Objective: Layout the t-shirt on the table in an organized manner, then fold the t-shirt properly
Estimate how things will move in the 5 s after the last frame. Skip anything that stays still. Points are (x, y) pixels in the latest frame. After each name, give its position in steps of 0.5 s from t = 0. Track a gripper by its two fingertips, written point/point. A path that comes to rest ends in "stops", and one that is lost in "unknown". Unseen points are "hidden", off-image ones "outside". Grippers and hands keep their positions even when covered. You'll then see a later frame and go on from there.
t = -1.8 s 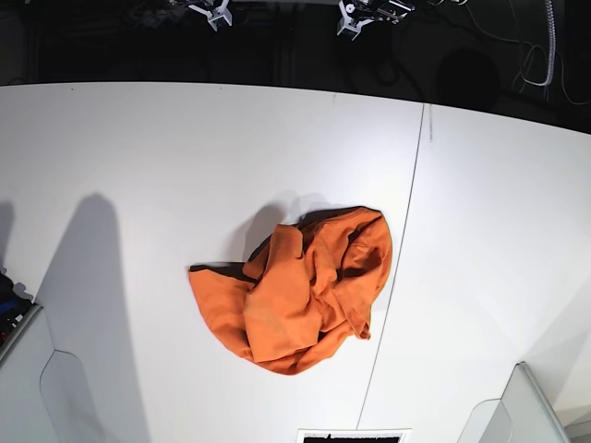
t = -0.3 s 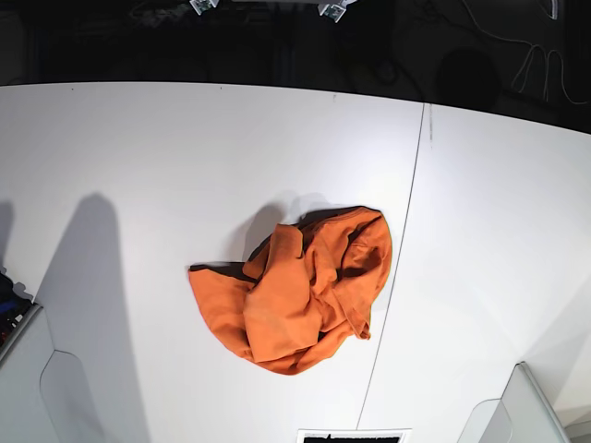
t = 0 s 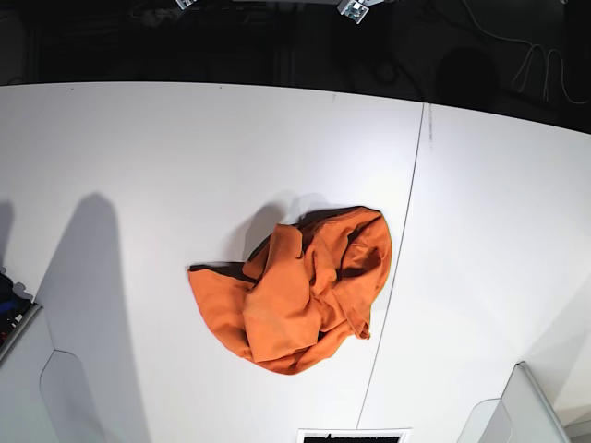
orange t-shirt: (297, 290) (297, 290) (297, 290) (297, 290) (297, 290) (298, 290) (303, 278) (301, 254) stops
robot's left gripper: (326, 1)/(325, 0) (426, 94)/(425, 93) (454, 186)/(453, 185) (445, 223)/(426, 213) (391, 250)/(373, 241) (364, 248)/(352, 244) (444, 284)/(442, 283) (491, 295)/(471, 289) (496, 340)/(476, 334) (406, 274)/(387, 259) (384, 278)/(367, 266)
robot's right gripper: outside (210, 55)/(210, 55) (209, 170)/(209, 170) (206, 239)/(206, 239) (199, 285)/(177, 285) (206, 291)/(197, 291) (166, 304)/(164, 304) (107, 305)/(80, 295) (152, 261)/(126, 253) (199, 217)/(176, 207) (245, 223)/(221, 216)

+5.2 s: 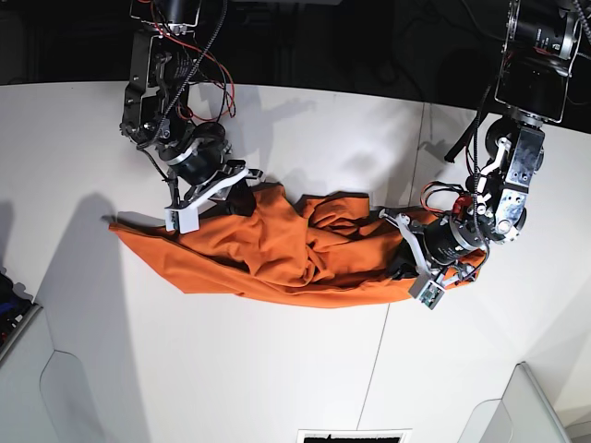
orange t-shirt: (303, 252) (331, 260) (315, 257) (251, 231) (251, 231) (251, 231) (242, 229) (244, 237) (257, 241) (260, 242) (248, 245)
robot's left gripper: (380, 279)/(378, 278) (443, 378)/(441, 377) (416, 396)/(405, 391) (402, 389)/(391, 384) (427, 384)/(416, 380) (396, 253)/(375, 236) (359, 232)/(351, 228) (402, 297)/(401, 297) (410, 287)/(398, 281) (376, 201)/(366, 192) (380, 215)/(379, 214)
robot's right gripper: (242, 221)/(241, 221) (225, 229)/(224, 230) (139, 195)/(138, 194) (75, 199)/(52, 186) (74, 263)/(50, 251) (180, 269)/(153, 265) (169, 265)/(166, 265) (115, 300)/(104, 299) (114, 277)/(88, 273) (119, 245)/(96, 242) (79, 247)/(78, 247)

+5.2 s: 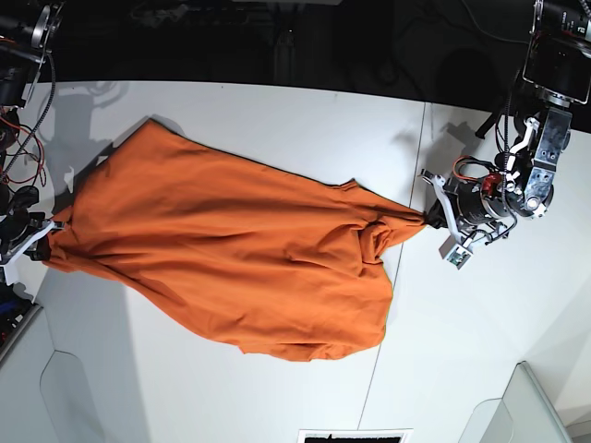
orange t-shirt: (243, 246) (254, 249) (254, 246) (249, 237) (243, 227) (238, 218) (237, 215) (237, 215) (223, 225) (195, 236) (181, 236)
robot's left gripper: (420, 221)/(419, 220) (426, 219)/(417, 212) (437, 244)/(427, 237) (395, 243)/(386, 234) (389, 241)/(379, 232) (396, 238)/(387, 230) (378, 241)/(369, 232) (299, 180)/(291, 168) (310, 158)/(302, 147) (312, 165)/(304, 154) (316, 217)/(307, 206)
robot's right gripper: (46, 265)/(45, 264) (75, 269)/(50, 263) (107, 216)/(84, 212) (148, 176)/(124, 172) (162, 158)/(161, 158) (134, 117)/(108, 118) (68, 203)/(42, 197) (91, 200)/(67, 196) (39, 238)/(38, 238) (19, 261)/outside (30, 169)/(9, 157)

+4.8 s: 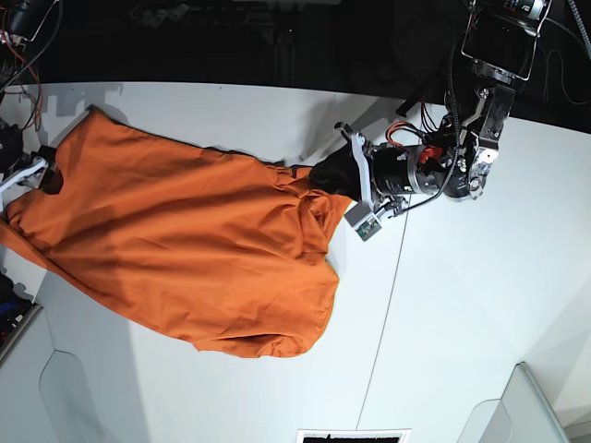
orange t-shirt: (181, 236) (182, 235) (182, 235) (187, 236) (197, 236) (209, 233) (216, 230) (214, 228) (220, 231) (242, 244) (243, 241)
robot's left gripper: (314, 184)/(305, 173) (314, 246)/(304, 235) (317, 252)/(308, 241) (316, 273)/(306, 264) (321, 274)/(310, 268) (362, 295)/(351, 290) (354, 289)/(343, 284) (325, 283)/(315, 275) (339, 254)/(329, 248) (372, 261)/(362, 255) (368, 261)/(358, 255)
robot's right gripper: (49, 200)/(26, 191) (8, 177)/outside (28, 213)/(16, 194) (60, 222)/(52, 215) (72, 216)/(71, 215) (27, 184)/(15, 177) (49, 138)/(27, 128) (133, 150)/(109, 143) (115, 139)/(113, 139) (32, 123)/(12, 115) (60, 129)/(39, 123)

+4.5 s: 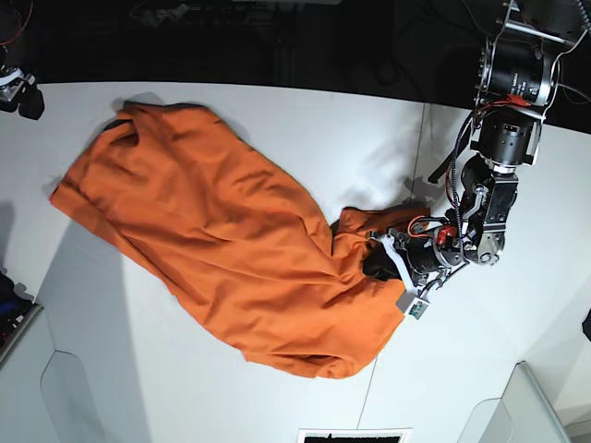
orange t-shirt: (242, 244) (243, 241) (244, 239) (245, 237) (245, 237) (249, 237) (258, 227) (258, 227) (257, 224) (256, 220) (253, 209)
robot's left gripper: (372, 261)/(362, 255) (368, 261)/(358, 255) (361, 265)/(351, 257) (401, 273)/(391, 265) (392, 234)/(382, 226) (397, 223)/(387, 214) (433, 241)/(423, 234) (433, 275)/(423, 267) (350, 220)/(342, 208) (297, 164)/(289, 155) (377, 224)/(368, 215)
robot's right gripper: (32, 123)/(12, 115) (60, 129)/(39, 123) (110, 147)/(85, 144) (73, 210)/(60, 207) (82, 220)/(56, 219) (98, 220)/(86, 223) (53, 228)/(21, 233) (65, 271)/(31, 268) (158, 314)/(158, 314) (213, 280)/(212, 280) (172, 248)/(172, 248)

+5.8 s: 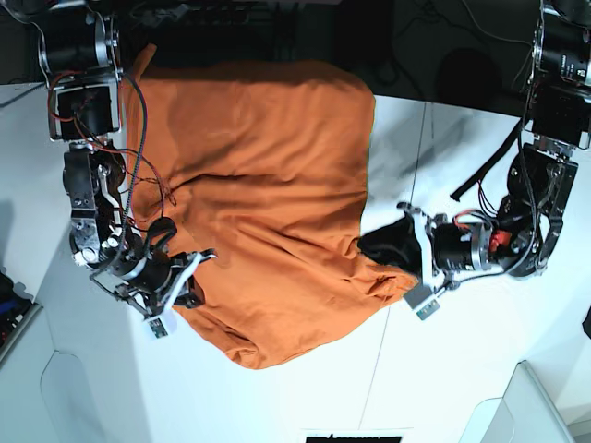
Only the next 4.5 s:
orange t-shirt: (260, 206) (263, 205) (271, 206) (293, 210) (290, 205) (288, 212) (293, 210) stops
robot's left gripper: (366, 253)/(358, 243) (317, 145)/(310, 135) (352, 224)/(343, 216) (387, 283)/(377, 276) (389, 228)/(381, 219) (408, 223)/(399, 215) (425, 279)/(416, 270) (416, 313)/(406, 304) (393, 253)/(384, 243) (400, 241)/(392, 232)
robot's right gripper: (197, 310)/(197, 310) (215, 305)/(215, 305) (147, 279)/(146, 279) (138, 220)/(137, 220) (163, 318)/(163, 318) (147, 285)/(147, 285) (137, 238)/(137, 238) (105, 288)/(95, 288) (136, 319)/(117, 315) (129, 307)/(128, 307)

